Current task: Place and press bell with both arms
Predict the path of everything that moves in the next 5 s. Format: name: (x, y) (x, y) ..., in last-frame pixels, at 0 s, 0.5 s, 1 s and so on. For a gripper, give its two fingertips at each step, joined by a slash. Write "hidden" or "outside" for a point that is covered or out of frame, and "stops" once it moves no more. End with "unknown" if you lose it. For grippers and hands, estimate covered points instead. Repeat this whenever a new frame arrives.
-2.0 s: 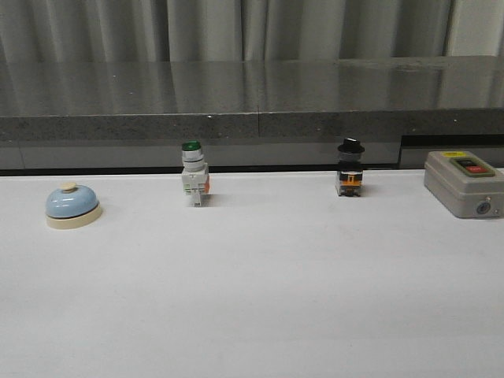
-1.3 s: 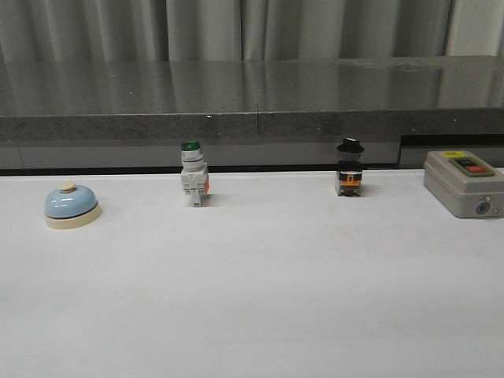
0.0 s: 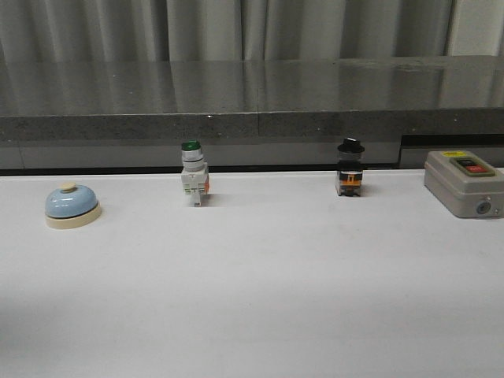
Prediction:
blue bell with cream base: (72, 206) (72, 206) (72, 206) (72, 206) (72, 206) (72, 203) (119, 144) (210, 161) (274, 220) (272, 243) (272, 243)
robot's left gripper: outside outside (22, 132)/(74, 130) (57, 178)/(105, 178) (59, 215)/(106, 216) (65, 215)/(99, 216) (83, 122)/(119, 123) (234, 164)/(273, 173) (264, 232)/(301, 247) (259, 248)/(299, 268) (253, 217)/(309, 241)

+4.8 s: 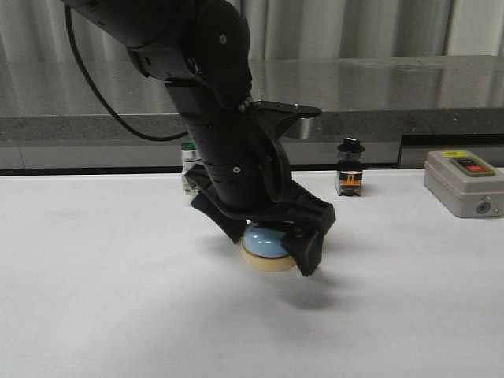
robot's left gripper: (253, 246)/(307, 273) (237, 135)/(298, 147) (56, 74)/(118, 73) outside outside outside outside outside outside stops

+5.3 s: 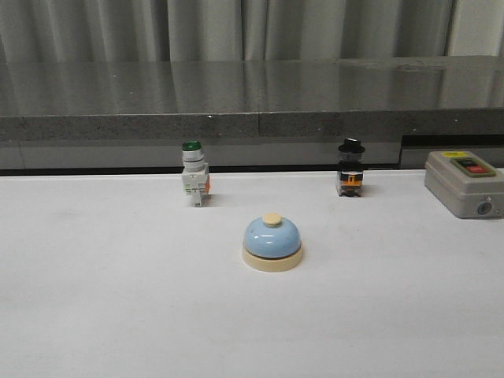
robot's right gripper: outside outside (429, 102)/(429, 102) (294, 168)/(294, 168) (271, 196)/(271, 196) (271, 218)/(271, 218) (283, 143)/(283, 143) (471, 1)/(471, 1) outside outside outside

